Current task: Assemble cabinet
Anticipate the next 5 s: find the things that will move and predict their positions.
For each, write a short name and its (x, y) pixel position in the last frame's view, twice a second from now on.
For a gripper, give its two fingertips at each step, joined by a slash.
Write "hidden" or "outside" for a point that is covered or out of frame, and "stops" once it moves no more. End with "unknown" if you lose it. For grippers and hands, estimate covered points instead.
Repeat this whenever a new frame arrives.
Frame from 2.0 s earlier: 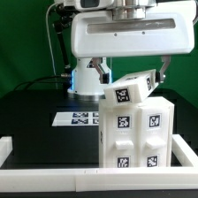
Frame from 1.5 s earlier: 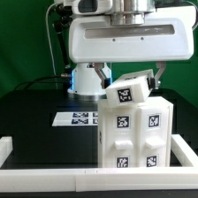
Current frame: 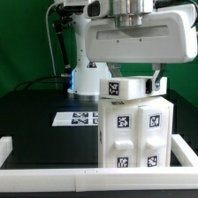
white cabinet top block: (133, 88) (136, 88) (139, 87) (140, 87) (140, 87) (139, 87) (137, 88) (136, 88) stops
gripper: (123, 88)/(151, 90) (128, 88)/(148, 91) (133, 88)/(144, 92) (140, 87)/(146, 94) (141, 77)/(153, 80) (133, 78)/(159, 80) (124, 80)/(165, 79) (120, 77)/(166, 72) (118, 77)/(163, 72) (118, 74)/(152, 70) (121, 78)/(152, 74)

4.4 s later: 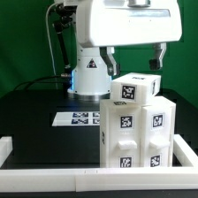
white cabinet top block: (136, 88) (135, 88) (135, 88) (135, 88) (135, 88) (135, 88) (138, 88) (142, 88) (146, 88) (151, 87) (155, 87)
white cabinet body with doors: (137, 136) (137, 136) (137, 136) (137, 136) (137, 136) (137, 136) (139, 136) (142, 136) (145, 136) (149, 135) (154, 135)
gripper: (118, 75)/(155, 70) (121, 78)/(152, 73) (118, 78)/(155, 73) (116, 71)/(163, 68) (117, 71)/(164, 69) (120, 76)/(157, 78) (127, 82)/(155, 85) (129, 82)/(153, 85) (142, 81)/(157, 86) (150, 81)/(159, 86) (162, 80)/(159, 86)

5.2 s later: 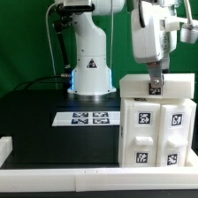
white cabinet top block: (157, 86) (153, 87) (151, 87) stops
white cabinet body with doors: (156, 135) (153, 135) (153, 135) stops
gripper: (164, 80)/(160, 85) (166, 79)/(161, 86) (171, 66)/(167, 70) (162, 69)/(172, 73) (155, 68)/(187, 69) (148, 69)/(192, 66) (142, 70)/(188, 66) (143, 71)/(180, 66) (152, 77)/(170, 71) (147, 86)/(162, 79) (147, 86)/(160, 81)

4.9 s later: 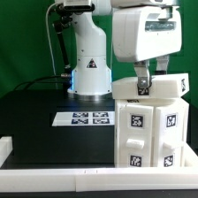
white cabinet top block: (150, 87) (156, 88) (159, 88) (158, 88) (157, 88) (160, 88) (161, 88) (158, 90) (157, 91) stops
white cabinet body with doors: (151, 136) (155, 136) (157, 136) (157, 136) (157, 135) (158, 134) (158, 135) (157, 136) stops
gripper: (148, 86)/(160, 81) (146, 86)/(168, 82) (143, 85)/(173, 83) (141, 85)/(174, 83) (143, 84)/(174, 84) (148, 83)/(169, 85) (152, 83)/(162, 86) (152, 84)/(152, 89) (158, 76)/(158, 81) (158, 74)/(162, 78) (145, 73)/(178, 71)

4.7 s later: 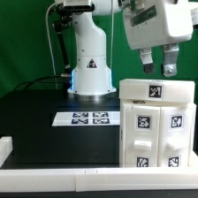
gripper: (152, 74)/(167, 75) (142, 73)/(180, 71) (138, 74)/(186, 71) (138, 76)/(184, 72) (142, 77)/(175, 73) (148, 78)/(166, 75) (149, 84)/(164, 80) (153, 82)/(161, 80) (160, 72)/(160, 72) (160, 68)/(161, 68) (158, 71)/(167, 69)

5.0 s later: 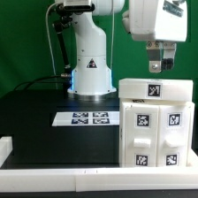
white cabinet top block: (156, 90) (156, 90) (156, 90) (157, 90) (157, 91) (159, 92) (158, 92) (153, 93) (157, 91) stops
gripper: (158, 71)/(167, 69) (155, 78)/(166, 74) (151, 89)/(163, 83) (150, 88)/(159, 84) (145, 88)/(161, 84) (141, 88)/(169, 87) (139, 88)/(171, 87) (140, 87)/(173, 88) (149, 86)/(174, 88) (153, 87)/(170, 88) (158, 87)/(161, 90)

